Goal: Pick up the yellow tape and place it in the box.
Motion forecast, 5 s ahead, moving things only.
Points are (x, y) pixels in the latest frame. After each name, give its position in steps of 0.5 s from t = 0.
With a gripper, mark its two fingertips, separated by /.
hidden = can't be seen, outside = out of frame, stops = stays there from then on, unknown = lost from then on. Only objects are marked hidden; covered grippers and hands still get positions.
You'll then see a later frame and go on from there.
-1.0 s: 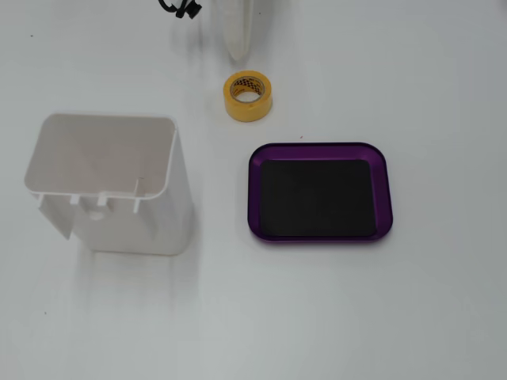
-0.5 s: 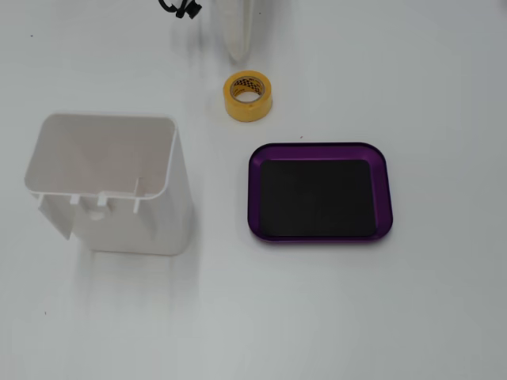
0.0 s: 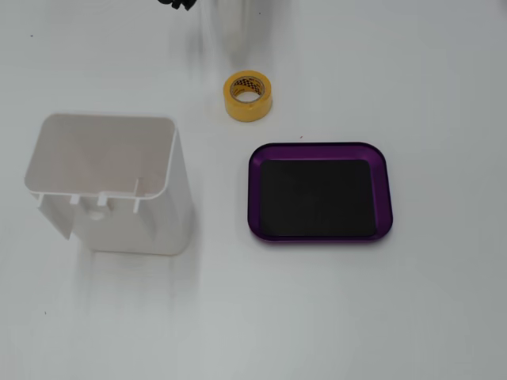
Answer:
yellow tape roll: (248, 96) (248, 96) (248, 96) (248, 96) (256, 91) (274, 70) (330, 71) (339, 127) (347, 183) (349, 195) (349, 195)
white robot gripper: (233, 54)/(238, 51) (232, 36)/(237, 28) (239, 40)/(243, 23) (253, 74)/(253, 56) (258, 90)/(258, 72) (271, 65)/(271, 57) (324, 57)/(324, 52) (326, 59)/(324, 48) (329, 60)/(323, 45) outside (257, 68)/(258, 62)

